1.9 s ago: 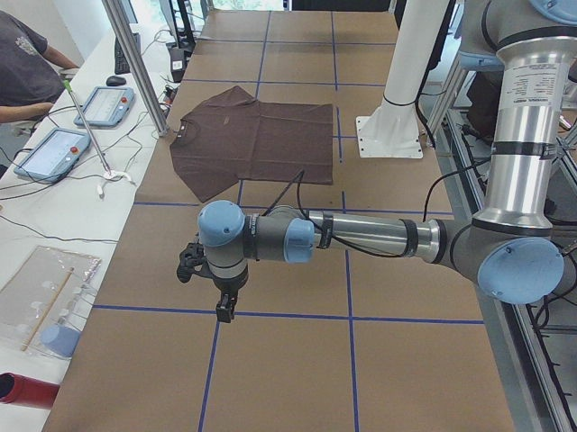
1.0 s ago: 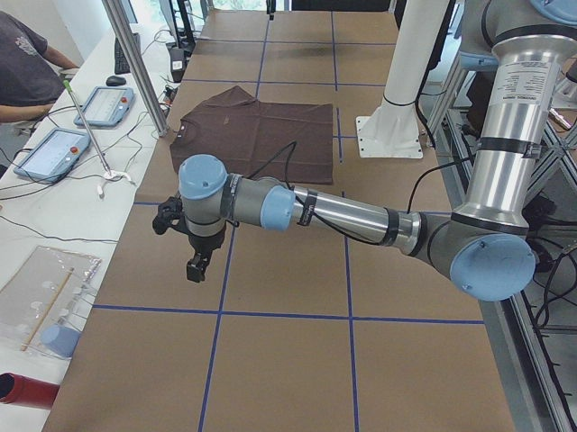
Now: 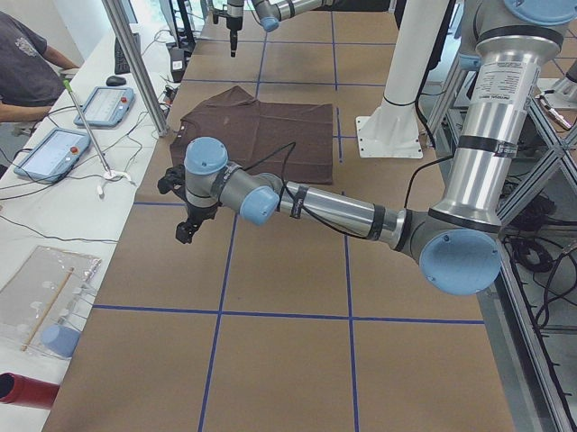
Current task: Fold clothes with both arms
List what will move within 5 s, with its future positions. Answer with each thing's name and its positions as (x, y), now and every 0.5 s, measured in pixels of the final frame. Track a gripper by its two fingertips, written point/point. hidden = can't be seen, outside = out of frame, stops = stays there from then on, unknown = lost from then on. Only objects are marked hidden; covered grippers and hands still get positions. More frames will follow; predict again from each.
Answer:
robot's left gripper: (189, 240)/(210, 219) (186, 236)/(204, 213) (185, 233)/(203, 209) (185, 231)/(203, 208) (184, 230)/(202, 206) (182, 227)/(201, 204) (181, 225)/(199, 202) (180, 224)/(199, 202) (179, 223)/(198, 200) (183, 206)/(199, 183) (202, 185)/(208, 164)
robot's right gripper: (234, 58)/(233, 50) (236, 80)/(236, 72) (238, 89)/(238, 80) (237, 90)/(237, 82) (237, 91)/(237, 84) (236, 90)/(236, 89) (231, 89)/(231, 89) (226, 100)/(226, 100) (228, 110)/(228, 109) (233, 106)/(232, 97) (248, 83)/(249, 74)

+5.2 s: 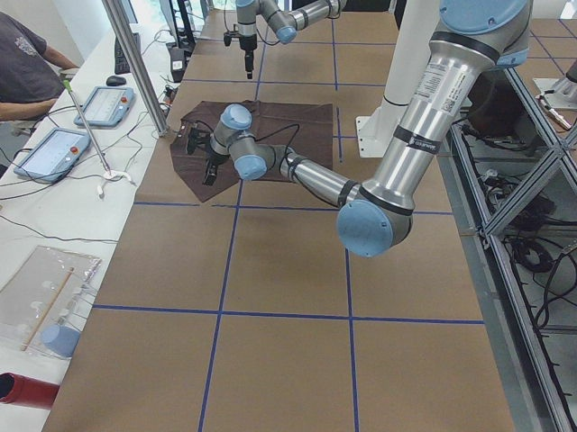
robot's left gripper: (205, 185)/(208, 164) (202, 199)/(203, 180) (204, 203)/(206, 185) (204, 205)/(205, 188) (202, 204)/(203, 190) (201, 196)/(201, 193) (201, 174)/(201, 173) (203, 145)/(203, 144) (209, 137)/(208, 136) (214, 135)/(214, 125) (242, 139)/(242, 121)
robot's right gripper: (251, 79)/(252, 71) (252, 79)/(253, 71) (252, 80)/(251, 72) (252, 81)/(249, 72) (251, 80)/(249, 72) (251, 80)/(249, 71) (251, 80)/(249, 71) (251, 80)/(249, 71) (252, 80)/(250, 71) (252, 80)/(251, 71) (271, 85)/(271, 76)

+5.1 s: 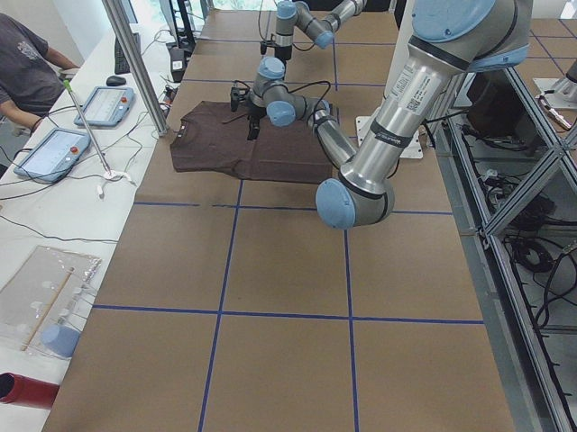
robot's left gripper: (247, 140)/(247, 121) (262, 139)/(262, 120) (264, 135)/(264, 115) (264, 133)/(265, 113) (264, 133)/(265, 113) (265, 134)/(266, 114) (301, 152)/(296, 134) (325, 178)/(316, 162) (332, 189)/(322, 174) (331, 188)/(324, 178) (328, 183)/(327, 181)
robot's right gripper: (278, 87)/(278, 79) (312, 102)/(314, 95) (322, 108)/(325, 100) (325, 109)/(327, 102) (327, 107)/(327, 106) (328, 104)/(328, 103) stops

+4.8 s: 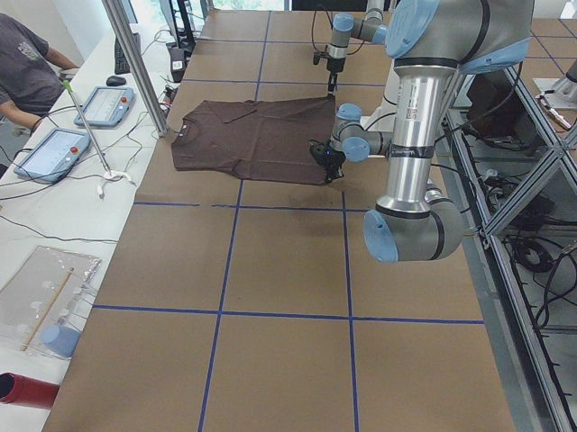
brown T-shirt: (256, 139) (256, 139) (268, 140) (281, 140) (291, 141) (280, 143) (270, 144) (265, 144) stops
robot's left gripper: (329, 185)/(325, 180) (327, 180)/(327, 180) (335, 165)/(335, 165) (378, 144)/(378, 144) (362, 139)/(362, 138) (318, 139)/(318, 139) (279, 153)/(279, 152) (248, 164)/(248, 164) (235, 165)/(235, 165) stops
robot's right gripper: (329, 99)/(329, 99) (329, 99)/(329, 99) (336, 94)/(336, 94) (351, 81)/(351, 81) (335, 83)/(335, 83) (300, 78)/(300, 78) (271, 82)/(271, 82) (254, 85)/(254, 85) (240, 92)/(240, 92) (235, 96)/(236, 96) (236, 96)/(237, 95)

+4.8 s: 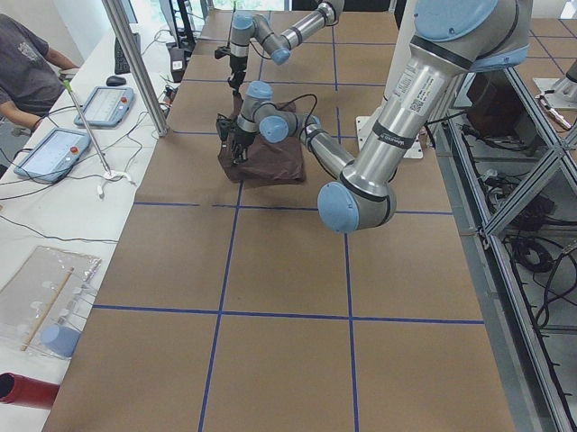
brown T-shirt: (261, 145) (262, 146) (262, 147) (262, 147) (262, 147) (262, 147) (262, 147) (268, 143) (281, 133) (290, 129) (299, 126)
robot's left gripper: (234, 166)/(233, 166) (233, 169)/(229, 158) (238, 158)/(233, 142) (241, 151)/(235, 135) (242, 150)/(236, 133) (242, 150)/(236, 134) (242, 151)/(236, 134) (242, 150)/(236, 134) (243, 149)/(237, 132) (250, 146)/(244, 130) (291, 148)/(283, 133)
robot's right gripper: (236, 96)/(236, 95) (238, 96)/(242, 93) (263, 100)/(269, 94) (282, 108)/(286, 100) (282, 109)/(287, 101) (283, 108)/(288, 101) (286, 107)/(287, 106) (291, 104)/(291, 104) (323, 95)/(323, 95) (349, 91)/(349, 90) (336, 86)/(336, 81)

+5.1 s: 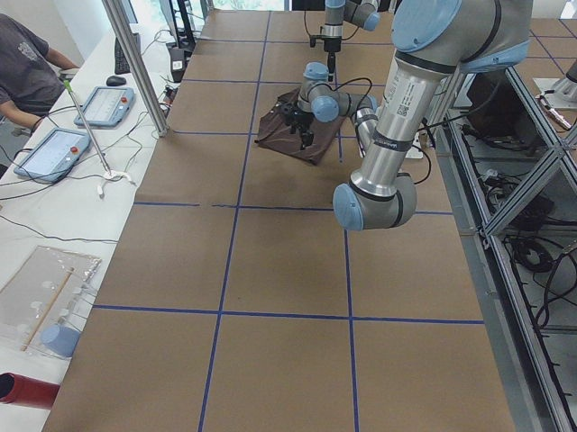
brown T-shirt: (300, 125) (298, 123) (298, 123) (298, 123) (297, 124) (288, 130) (278, 135) (271, 138) (266, 139) stops
robot's left gripper: (299, 150)/(291, 135) (322, 158)/(311, 145) (320, 162)/(310, 151) (318, 164)/(311, 155) (313, 160)/(313, 160) (295, 160)/(295, 160) (248, 160)/(248, 160) (208, 150)/(207, 150) (201, 148)/(200, 142) (212, 138)/(210, 122) (240, 129)/(238, 112)
robot's right gripper: (332, 83)/(332, 79) (320, 76)/(321, 72) (319, 76)/(319, 72) (318, 77)/(319, 73) (318, 77)/(319, 73) (317, 76)/(318, 73) (315, 75)/(316, 71) (313, 73)/(314, 70) (310, 76)/(312, 72) (305, 82)/(307, 77) (302, 98)/(303, 88)

